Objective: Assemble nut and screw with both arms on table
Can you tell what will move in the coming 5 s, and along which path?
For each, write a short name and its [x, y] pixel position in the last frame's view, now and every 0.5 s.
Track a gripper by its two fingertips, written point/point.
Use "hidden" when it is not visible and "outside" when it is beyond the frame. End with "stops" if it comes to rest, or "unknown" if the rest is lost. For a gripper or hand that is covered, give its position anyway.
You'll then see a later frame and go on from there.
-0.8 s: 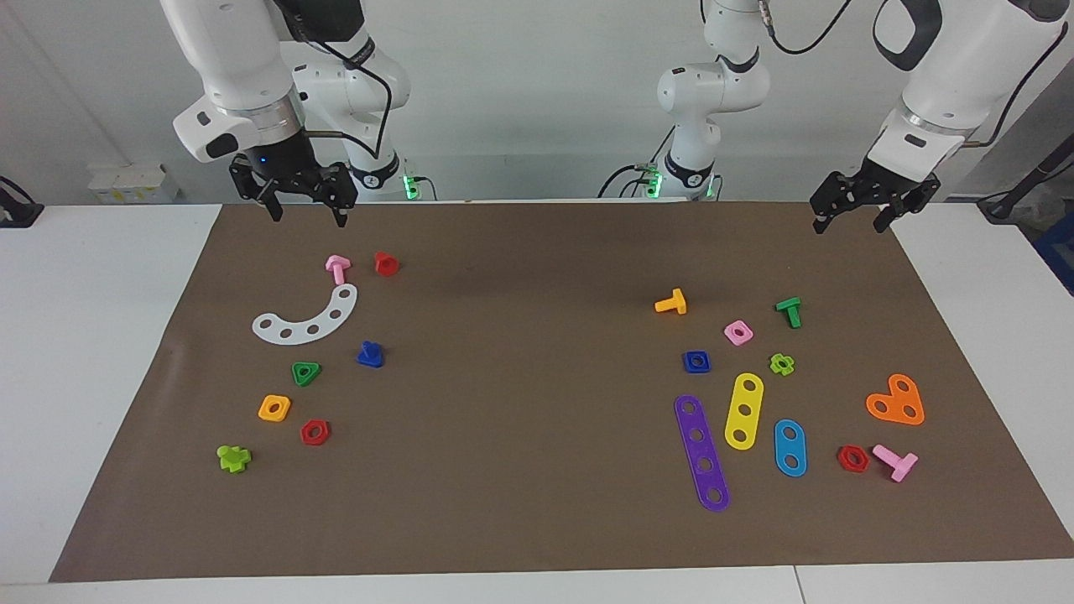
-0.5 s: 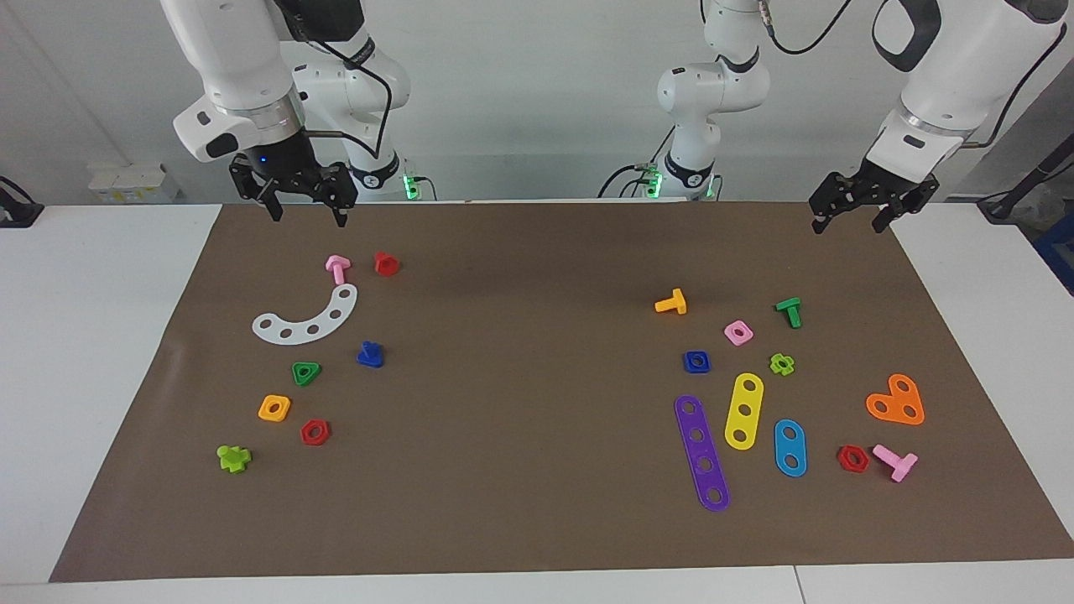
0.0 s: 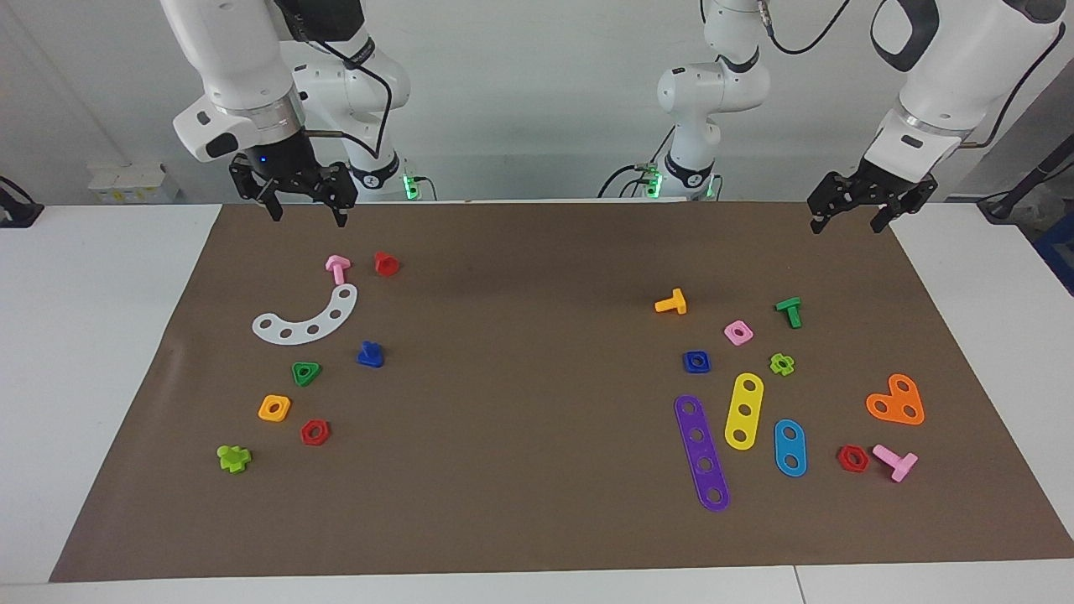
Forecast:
blue screw: [371, 354] [371, 354] [371, 354] [371, 354] [371, 354] [371, 354] [371, 354] [373, 356] [445, 348] [506, 342] [517, 342]
robot's left gripper: [819, 228]/[875, 226] [782, 257]/[832, 256] [709, 321]/[757, 319] [678, 339]/[720, 339] [674, 347]/[714, 348] [674, 353]/[711, 354] [680, 355]/[703, 356] [681, 353]/[702, 353] [691, 348]/[714, 349] [697, 343]/[720, 341] [687, 342]/[709, 339]
robot's right gripper: [280, 217]/[340, 223] [291, 249]/[348, 254] [295, 282]/[347, 286] [315, 321]/[365, 324] [345, 344]/[391, 344] [350, 349]/[390, 347] [358, 351]/[386, 349] [370, 353]/[380, 352] [451, 341]/[461, 341] [508, 340]/[517, 340] [487, 328]/[523, 331]

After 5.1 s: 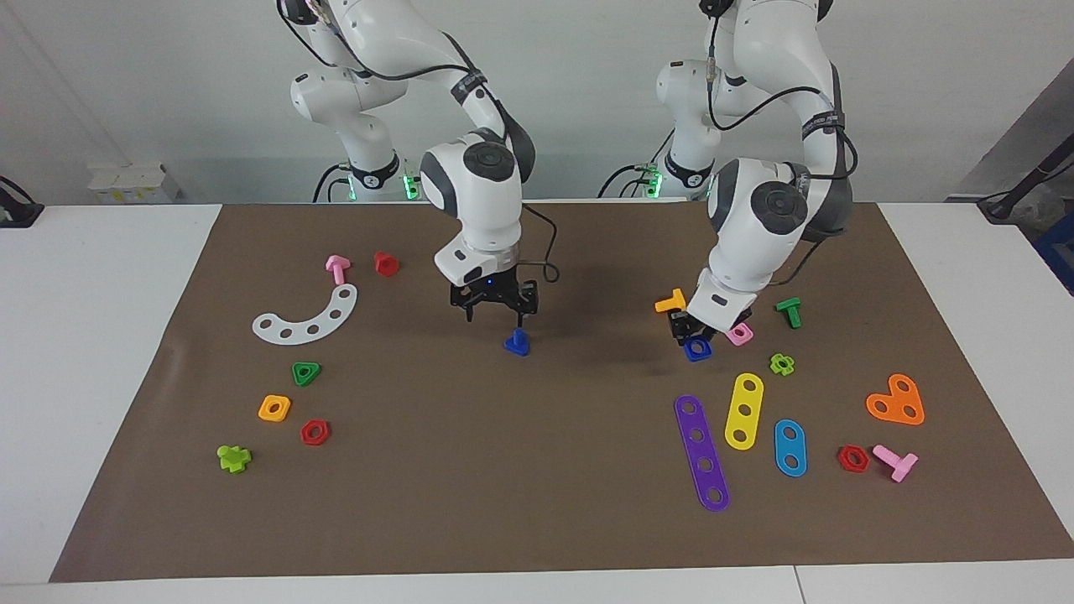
blue square nut: [696, 349] [656, 343] [608, 337] [548, 325] [528, 326] [523, 331] [519, 332] stops
robot's left gripper: [683, 342]/[705, 338] [640, 338]/[661, 333] [569, 331]/[590, 326] [521, 319]/[541, 315] [511, 323]/[531, 319] [507, 328]/[527, 323] [501, 330]/[521, 326] [499, 329]/[519, 325] [496, 330]/[532, 323] [553, 341]/[594, 328] [662, 292]/[708, 285]
robot's right gripper: [475, 322]/[518, 326] [383, 291]/[435, 298] [278, 274]/[334, 282] [233, 241]/[292, 251] [240, 237]/[299, 245] [245, 240]/[305, 247] stops

